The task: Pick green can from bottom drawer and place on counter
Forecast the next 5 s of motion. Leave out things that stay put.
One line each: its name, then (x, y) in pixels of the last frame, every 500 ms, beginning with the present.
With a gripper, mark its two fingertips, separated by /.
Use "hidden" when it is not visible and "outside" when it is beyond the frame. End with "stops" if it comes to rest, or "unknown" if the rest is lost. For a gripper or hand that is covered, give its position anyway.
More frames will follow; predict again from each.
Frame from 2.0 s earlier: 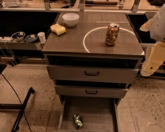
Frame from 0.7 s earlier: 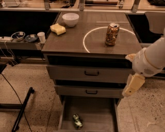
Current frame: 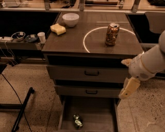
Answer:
robot gripper with yellow fingers: (122, 62)/(121, 97) (112, 80)/(111, 110) (108, 87)/(107, 115) (104, 90)/(98, 117) (98, 97)/(89, 123) (95, 96)/(86, 121) (91, 95)/(82, 119) (84, 99)/(77, 122) (80, 102)/(75, 125) (81, 104)/(75, 126) (81, 105)/(75, 127)

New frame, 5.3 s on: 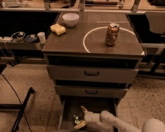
green can: (78, 121) (78, 121) (78, 121) (78, 121) (78, 120) (77, 119) (78, 117) (78, 116) (80, 112) (78, 113) (76, 113)
robot gripper with yellow fingers: (81, 106)/(75, 128) (80, 109)/(74, 127) (80, 110)/(73, 127) (80, 111)/(74, 127) (80, 113)/(74, 127) (80, 114)/(76, 125) (81, 115)/(76, 123) (81, 113)/(77, 122) (82, 109)/(79, 119) (81, 109)/(77, 119) (79, 109)/(76, 120)

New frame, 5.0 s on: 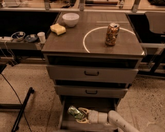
green can: (76, 113) (77, 112) (77, 109) (81, 102) (84, 95) (82, 93) (79, 83) (75, 70) (70, 58) (68, 46) (70, 37)
robot gripper with yellow fingers: (79, 109)/(76, 120) (79, 107)/(77, 119) (79, 103)/(79, 117) (83, 96)/(83, 111) (86, 89)/(85, 104) (84, 87)/(84, 102) (81, 77)/(81, 92) (78, 64)/(77, 80) (73, 52)/(73, 68) (72, 40)/(72, 56) (74, 31)/(72, 47)

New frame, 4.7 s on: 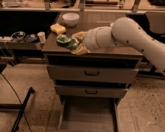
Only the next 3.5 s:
green can: (68, 42) (70, 37) (72, 35) (73, 35) (74, 36) (76, 37) (78, 38) (80, 38)
robot gripper with yellow fingers: (72, 36)/(71, 52) (75, 31)/(73, 46) (77, 31)/(73, 44) (78, 31)/(73, 44) (79, 31)/(74, 44) (80, 30)/(74, 46) (85, 24)/(74, 53) (86, 20)/(77, 52)

